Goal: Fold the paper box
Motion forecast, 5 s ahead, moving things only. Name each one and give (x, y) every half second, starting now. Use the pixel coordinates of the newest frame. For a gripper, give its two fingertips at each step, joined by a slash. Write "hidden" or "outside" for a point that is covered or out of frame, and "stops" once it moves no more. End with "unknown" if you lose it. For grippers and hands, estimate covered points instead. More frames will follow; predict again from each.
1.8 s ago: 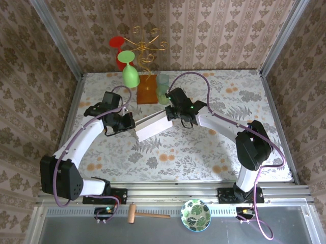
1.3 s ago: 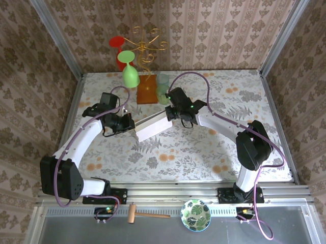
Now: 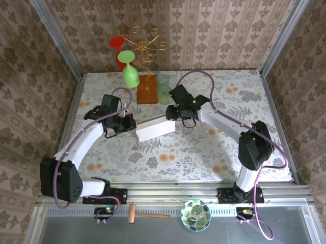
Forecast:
robot's left gripper: (136, 127)/(136, 127) (136, 127)/(136, 127) (136, 127)/(137, 126) (137, 127)/(137, 127) (139, 128)/(139, 128) (140, 128)/(140, 128) (140, 129)/(140, 129) (141, 130)/(141, 130) (139, 132)/(141, 131) (129, 127)/(133, 121) (135, 130)/(139, 123)
robot's right gripper: (169, 115)/(175, 115) (170, 110)/(178, 116) (156, 119)/(163, 132) (152, 114)/(159, 129) (153, 119)/(159, 133) (154, 120)/(158, 130) (153, 121)/(156, 128) stops

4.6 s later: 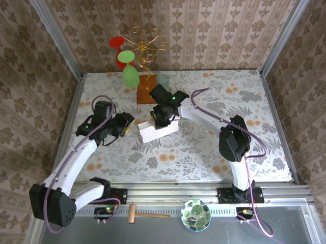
robot's left gripper: (129, 127)/(133, 120) (135, 130)/(139, 123) (137, 129)/(140, 124) (137, 129)/(139, 125) (138, 129)/(139, 127) (139, 129)/(140, 128) (140, 130)/(141, 129) stops
robot's right gripper: (153, 121)/(155, 127) (153, 121)/(155, 127) (153, 121)/(155, 126) (153, 121)/(155, 126) (153, 120)/(155, 127) (154, 120)/(157, 129) (158, 116)/(164, 127) (167, 106)/(175, 116) (180, 107)/(187, 112) (179, 112)/(184, 115) (180, 113)/(182, 114)

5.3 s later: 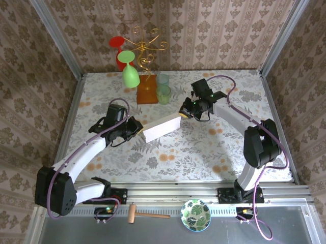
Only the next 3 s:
white paper box: (161, 128) (165, 128) (172, 132) stops
robot's left gripper: (142, 129)/(142, 129) (145, 130)/(145, 130) (146, 147)/(150, 145) (97, 135)/(113, 123) (89, 135)/(107, 132) (94, 122)/(112, 119) (92, 115)/(110, 114)
robot's right gripper: (181, 114)/(182, 114) (183, 114)/(184, 115) (201, 127)/(207, 129) (226, 110)/(246, 116) (218, 118)/(236, 118) (216, 116)/(234, 116) (217, 114)/(234, 114)

